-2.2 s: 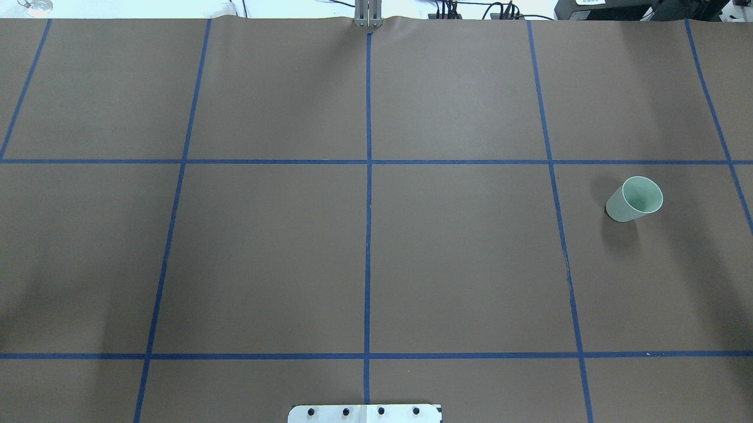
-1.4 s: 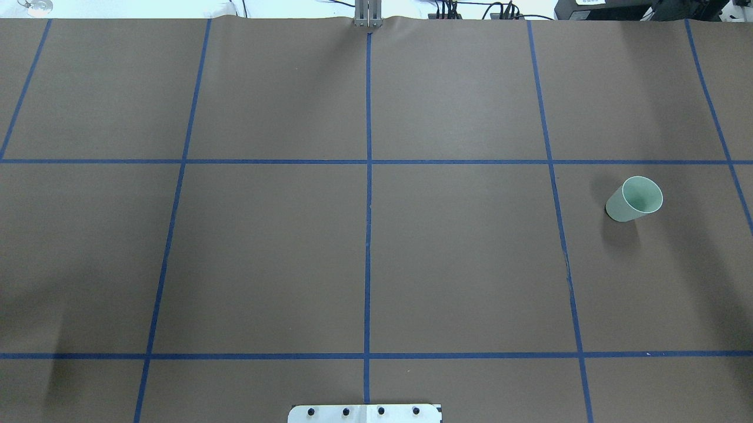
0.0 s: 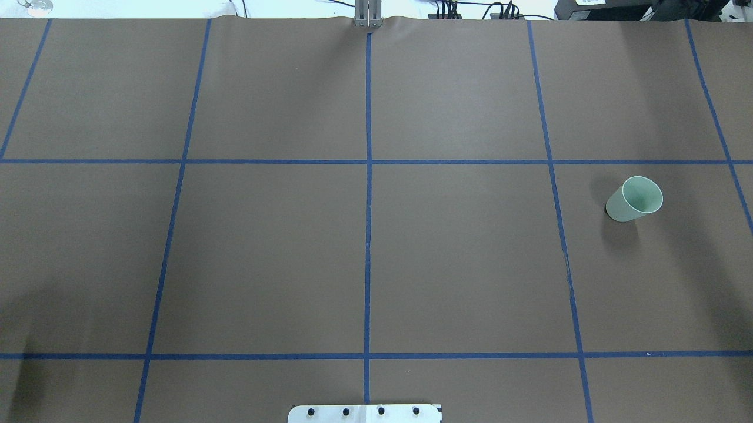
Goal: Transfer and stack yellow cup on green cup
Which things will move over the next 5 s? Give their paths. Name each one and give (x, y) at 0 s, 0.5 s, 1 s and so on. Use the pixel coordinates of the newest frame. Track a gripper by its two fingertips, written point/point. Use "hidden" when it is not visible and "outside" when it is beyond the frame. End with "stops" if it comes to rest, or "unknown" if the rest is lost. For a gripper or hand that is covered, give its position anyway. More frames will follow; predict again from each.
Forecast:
yellow cup: hidden hidden hidden hidden hidden hidden hidden (63, 117) (116, 98) (172, 105) (232, 135)
robot's left gripper: outside outside outside outside outside outside outside (41, 127)/(83, 116) (102, 95)/(142, 93) (173, 101)/(209, 103) (225, 131)/(258, 140)
robot's right gripper: outside outside outside outside outside outside outside outside outside (727, 94)/outside (588, 94)/(628, 95)

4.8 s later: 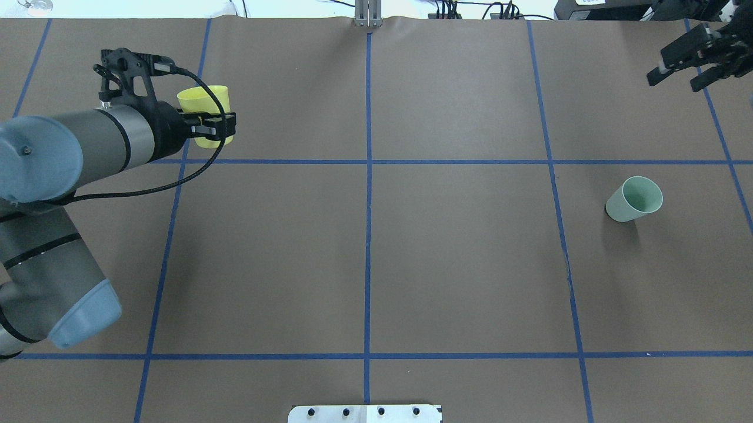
yellow cup: (207, 116) (265, 159) (310, 199) (332, 222) (343, 228) (354, 234) (366, 240) (375, 238) (384, 236) (390, 234) (393, 234)
robot's left gripper: (202, 115)/(236, 121) (258, 157)/(288, 171) (304, 197)/(328, 218) (329, 219)/(351, 242) (346, 222)/(364, 248) (355, 222)/(373, 248) (363, 232)/(380, 262) (377, 229)/(394, 259) (382, 228)/(399, 258) (387, 226)/(404, 257) (390, 225)/(407, 256)
robot's right gripper: (649, 83)/(689, 87) (532, 114)/(570, 111) (477, 138)/(514, 134) (426, 173)/(464, 171) (400, 206)/(438, 201) (397, 210)/(431, 207) (397, 210)/(431, 210) (398, 214)/(431, 213) (398, 217)/(430, 216) (398, 220)/(429, 219) (400, 225)/(428, 224)

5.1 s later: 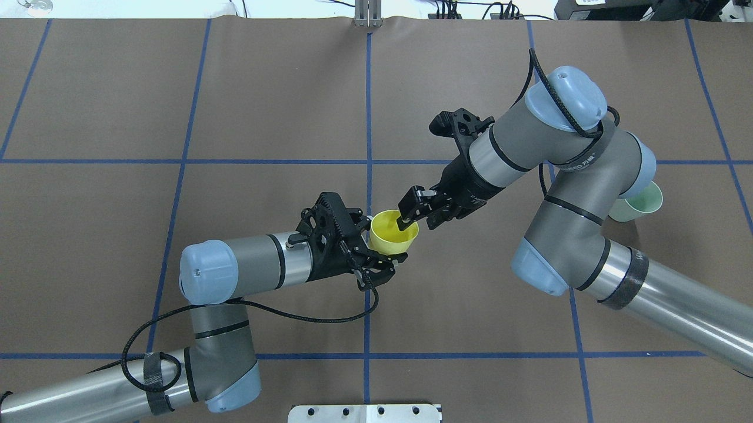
yellow cup: (393, 234) (393, 234) (393, 234) (395, 234) (396, 234) (396, 234) (400, 235) (416, 217) (437, 190) (458, 163) (537, 112)
robot's left gripper: (390, 225)/(407, 256) (389, 225)/(407, 256) (390, 226)/(407, 256) (392, 226)/(410, 256) (393, 226)/(410, 257) (393, 226)/(410, 257) (398, 222)/(416, 257) (394, 217)/(415, 261) (395, 216)/(416, 260) (390, 212)/(412, 256) (357, 181)/(384, 220)
robot's right gripper: (400, 225)/(428, 224) (403, 227)/(422, 227) (403, 231)/(419, 230) (404, 233)/(416, 232) (408, 233)/(415, 233) (410, 233)/(415, 233) (413, 233)/(415, 233) (421, 235)/(423, 234) (436, 215)/(438, 215) (474, 163)/(476, 163) (554, 109)/(555, 110)

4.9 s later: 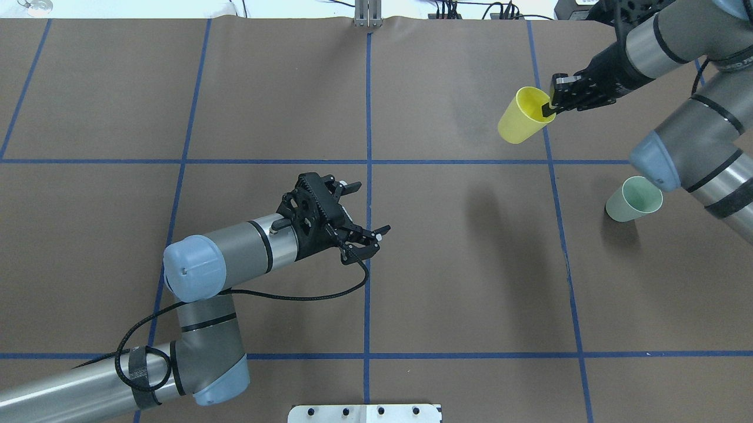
yellow cup: (526, 115) (595, 99) (631, 113) (652, 151) (660, 164) (658, 171) (655, 178) (653, 182) (650, 186) (644, 191) (641, 194)
robot's left gripper: (363, 187)/(389, 227) (319, 138)/(349, 173) (281, 109)/(314, 143) (220, 114)/(258, 143) (171, 115)/(210, 139) (164, 116)/(203, 139) (163, 116)/(202, 138) (162, 115)/(201, 138) (160, 114)/(200, 137) (125, 98)/(166, 121) (7, 61)/(49, 92)
robot's right gripper: (541, 114)/(543, 114) (620, 90)/(621, 90) (651, 106)/(653, 106) (670, 143)/(672, 143) (679, 156)/(681, 156) (677, 162)/(679, 162) (672, 170)/(674, 170) (671, 173)/(672, 173) (664, 177)/(683, 173) (665, 173)/(708, 163) (672, 166)/(715, 157)

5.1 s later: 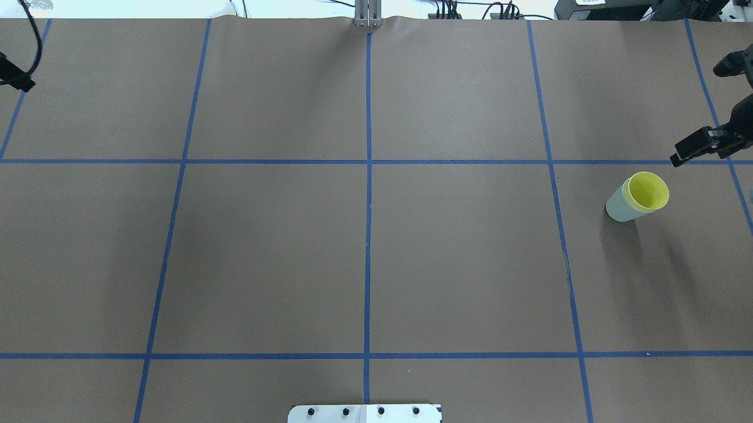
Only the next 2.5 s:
robot's left gripper: outside/(34, 91) outside outside outside outside outside
robot's right gripper: (675, 164)/(718, 155) (714, 155)/outside outside outside outside outside

